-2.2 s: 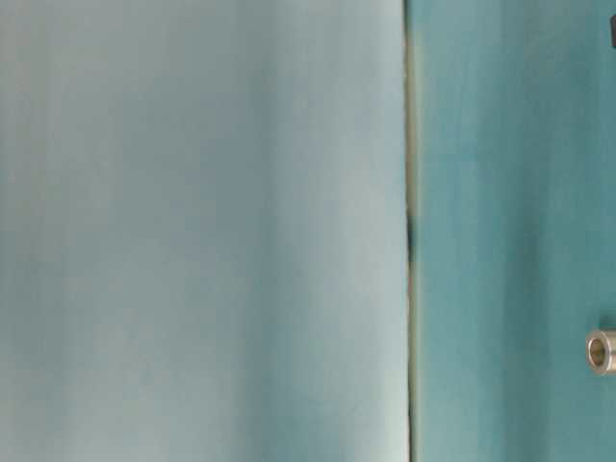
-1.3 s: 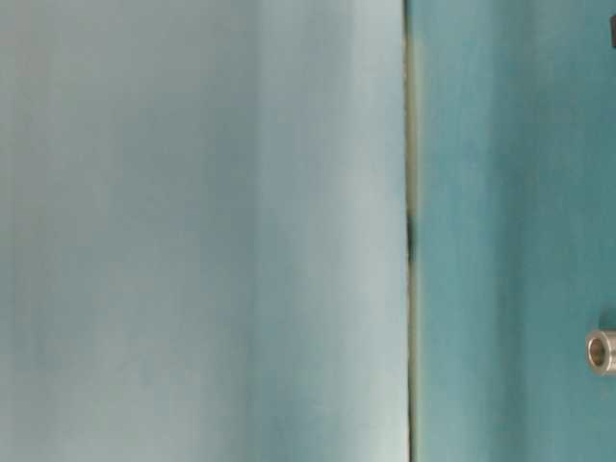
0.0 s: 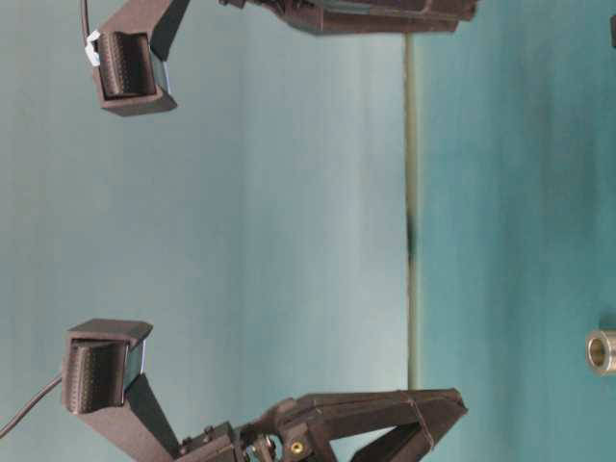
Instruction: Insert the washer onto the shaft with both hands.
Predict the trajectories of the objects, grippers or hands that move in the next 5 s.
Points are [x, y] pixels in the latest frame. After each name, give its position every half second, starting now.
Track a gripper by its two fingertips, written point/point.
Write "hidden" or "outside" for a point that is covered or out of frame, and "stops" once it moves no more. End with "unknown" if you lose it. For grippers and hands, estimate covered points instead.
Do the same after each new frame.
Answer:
left gripper: [458, 396]/[466, 406] [461, 375]/[509, 399] [514, 358]/[573, 378] [551, 340]/[614, 360] [564, 343]/[614, 361] [573, 341]/[614, 358] [579, 341]/[614, 357] [579, 341]/[614, 357] [579, 341]/[614, 356] [579, 341]/[614, 356] [595, 343]/[614, 354]
right gripper: [457, 24]/[475, 11] [445, 51]/[497, 20] [490, 61]/[552, 30] [519, 61]/[587, 26] [552, 63]/[614, 29] [570, 58]/[614, 22] [591, 53]/[614, 15] [598, 51]/[614, 12] [601, 51]/[614, 12] [602, 51]/[614, 13] [610, 48]/[614, 21]

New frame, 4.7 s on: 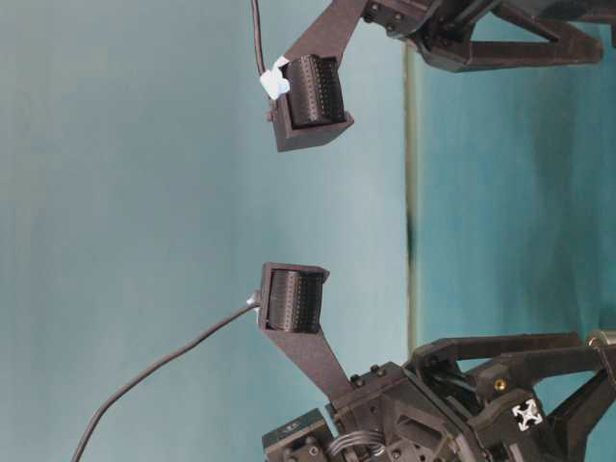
silver metal washer: [603, 352] [603, 352] [603, 352] [593, 347] [540, 322] [477, 281] [451, 244] [447, 219] [459, 201] [471, 183] [484, 166]
dark threaded shaft: [614, 32] hidden hidden hidden hidden [544, 76] [523, 89] [510, 107] [504, 123] [498, 138] [496, 147]
left gripper: [579, 341]/[614, 356] [606, 345]/[614, 353] [606, 345]/[614, 353] [596, 340]/[606, 348] [542, 316]/[557, 325] [479, 279]/[494, 286] [451, 241]/[464, 244] [445, 213]/[458, 214] [459, 194]/[471, 195] [472, 175]/[484, 175] [486, 156]/[498, 155]
right gripper: [602, 51]/[614, 13] [614, 46]/[614, 27] [614, 44]/[614, 33] [611, 47]/[613, 36] [587, 61]/[598, 52] [563, 63]/[577, 56] [543, 78]/[557, 72] [530, 97]/[544, 92] [525, 114]/[539, 109] [520, 132]/[534, 126] [518, 140]/[532, 135]

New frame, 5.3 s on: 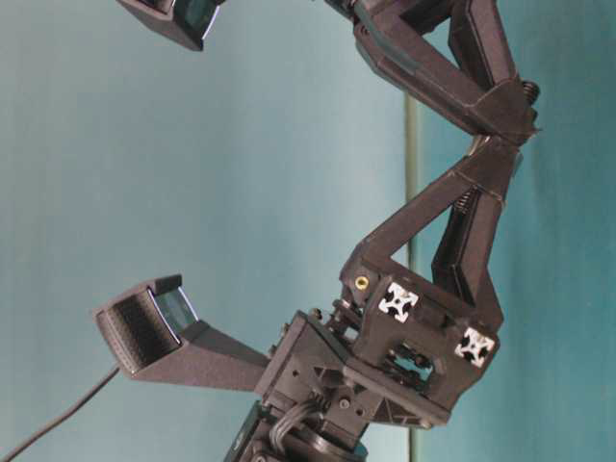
silver metal washer: [494, 155] [493, 154] [500, 153] [510, 152] [512, 152] [513, 153] stops
dark threaded shaft: [497, 147] [495, 147] [503, 145] [515, 143] stops
left gripper: [496, 144]/[506, 142] [494, 144]/[506, 142] [478, 175]/[500, 169] [455, 265]/[495, 265] [451, 399]/[491, 431] [445, 429]/[482, 460] stops
right gripper: [518, 139]/[532, 135] [517, 139]/[532, 135] [522, 137]/[536, 133] [529, 134]/[544, 128] stops

